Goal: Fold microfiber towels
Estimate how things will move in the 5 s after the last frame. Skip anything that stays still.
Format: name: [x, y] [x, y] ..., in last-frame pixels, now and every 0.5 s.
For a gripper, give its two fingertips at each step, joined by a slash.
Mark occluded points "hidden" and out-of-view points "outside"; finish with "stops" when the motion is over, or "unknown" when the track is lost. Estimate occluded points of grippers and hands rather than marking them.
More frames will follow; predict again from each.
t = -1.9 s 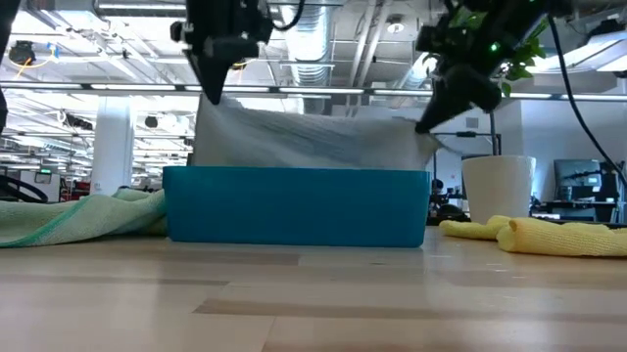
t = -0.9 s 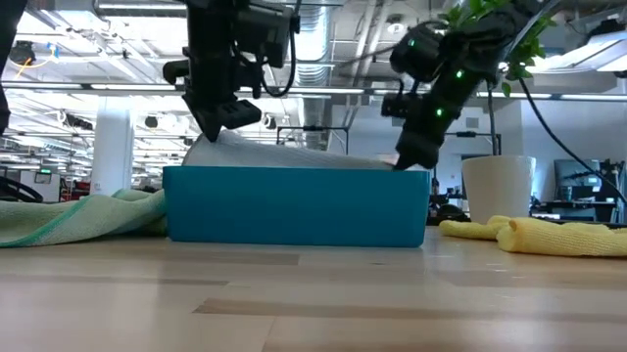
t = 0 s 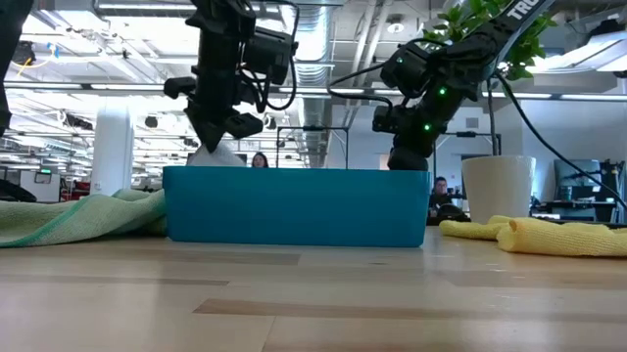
robot's left gripper: [206, 149]/[209, 151] [209, 145]/[218, 153] [199, 161]/[203, 166] [184, 176]/[187, 182] [189, 163]/[193, 168] [190, 156]/[195, 161] [190, 156]/[196, 161] [191, 156]/[196, 161] [190, 156]/[197, 160] [193, 153]/[200, 158] [195, 150]/[201, 156]
robot's right gripper: [388, 181]/[388, 178] [387, 184]/[389, 174] [381, 154]/[381, 150] [393, 158]/[390, 154] [401, 208]/[389, 200] [391, 211]/[379, 204] [391, 235]/[379, 226] [393, 229]/[386, 220] [387, 214]/[386, 213] [385, 188]/[385, 188] [386, 183]/[383, 181]

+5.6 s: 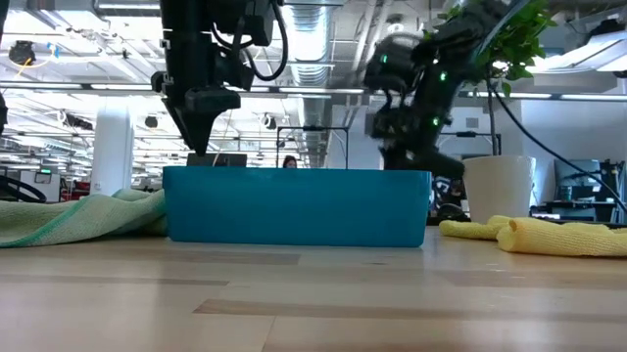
white waffle-weave towel: hidden hidden hidden hidden hidden hidden hidden [286, 201] [267, 201] [253, 197] [249, 196]
robot's left gripper: [194, 149]/[201, 154] [194, 149]/[201, 155] [194, 149]/[200, 155] [194, 149]/[200, 155] [194, 150]/[200, 155] [196, 134]/[205, 139] [198, 122]/[208, 126] stops
robot's right gripper: [394, 204]/[384, 193] [392, 224]/[380, 212] [392, 224]/[383, 215] [392, 231]/[383, 222] [389, 228]/[387, 225] [363, 197]/[363, 197] [325, 168]/[324, 168] [291, 144]/[291, 144] [254, 155]/[254, 155] [223, 141]/[223, 141] [223, 144]/[223, 138]

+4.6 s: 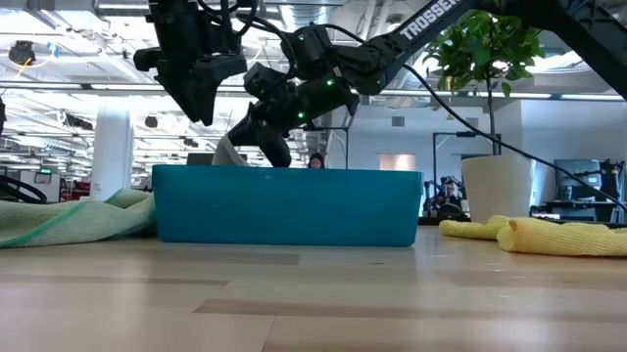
robot's left gripper: [198, 122]/[208, 126] [197, 122]/[208, 126] [197, 122]/[208, 126] [192, 120]/[203, 123] [190, 122]/[201, 126] [219, 143]/[228, 144] [231, 198]/[238, 199] [224, 207]/[230, 212] [209, 198]/[215, 204] [221, 185]/[229, 187] [221, 185]/[228, 187]
robot's right gripper: [223, 142]/[223, 141] [222, 145]/[222, 137] [222, 150]/[223, 131] [275, 150]/[273, 140] [311, 179]/[301, 168] [322, 164]/[313, 157] [357, 126]/[345, 124] [358, 118]/[348, 116] [358, 118]/[348, 116] [361, 122]/[353, 121] [360, 145]/[347, 137]

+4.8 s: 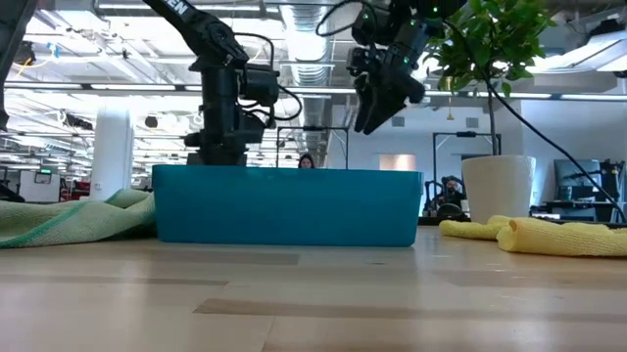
teal plastic bin: [287, 205] [287, 205] [287, 205] [287, 205] [287, 205] [287, 205] [287, 205] [295, 206] [310, 207] stops
robot's left gripper: [220, 186]/[227, 187] [222, 187]/[228, 188] [193, 172]/[195, 174] [194, 175]/[191, 177] [199, 177]/[192, 178] [209, 182]/[196, 184] [204, 198]/[190, 203] [208, 212]/[195, 218] [200, 223]/[196, 226] [214, 206]/[212, 208] [212, 208]/[209, 210]
robot's right gripper: [366, 133]/[356, 130] [350, 148]/[338, 138] [355, 150]/[343, 140] stops

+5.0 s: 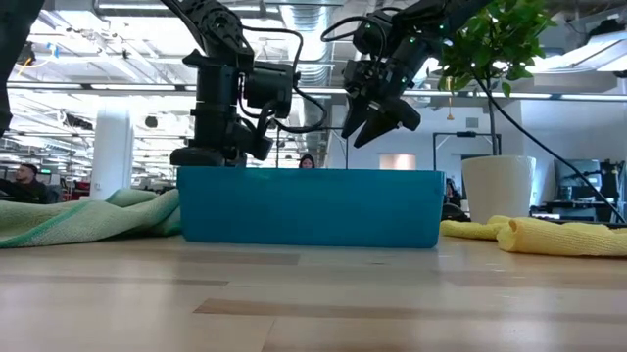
robot's left gripper: [212, 208]/[209, 210] [206, 217]/[206, 218] [206, 208]/[201, 214] [203, 200]/[199, 204] [203, 206]/[198, 213] [205, 206]/[204, 206] [244, 179]/[244, 179] [257, 164]/[257, 164] [247, 162]/[247, 162] [244, 151]/[244, 151] [247, 144]/[247, 144]
robot's right gripper: [356, 146]/[343, 136] [356, 147]/[342, 137] [355, 147]/[342, 137] [356, 147]/[344, 138] [358, 148]/[345, 139] [358, 147]/[345, 138] [366, 138]/[353, 130] [326, 134]/[319, 129] [307, 144]/[303, 142] [308, 154]/[303, 153] [296, 166]/[295, 164]

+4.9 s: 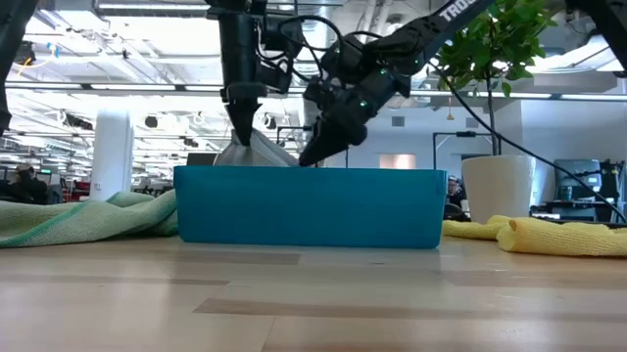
white waffle-weave towel: [265, 187] [266, 187] [266, 187] [271, 182] [284, 170] [296, 159] [296, 160] [296, 171] [304, 178] hidden hidden
teal plastic bin: [310, 206] [310, 206] [310, 206] [310, 206] [310, 206] [310, 206] [310, 206] [312, 206] [316, 205] [326, 205] [339, 205]
robot's left gripper: [246, 144]/[247, 145] [248, 145]/[248, 145] [248, 145]/[248, 145] [248, 146]/[248, 146] [249, 144]/[249, 144] [255, 132]/[255, 132] [240, 140]/[240, 140] [247, 139]/[247, 139] [251, 152]/[251, 152] [249, 166]/[249, 166] [243, 211]/[243, 210]
robot's right gripper: [301, 165]/[298, 163] [294, 167]/[292, 166] [295, 192]/[295, 186] [296, 188]/[297, 187] [320, 154]/[320, 154] [338, 118]/[338, 118] [345, 119]/[343, 119] [367, 168]/[366, 168] [376, 173]/[375, 173] [395, 179]/[392, 180] [405, 188]/[402, 189]

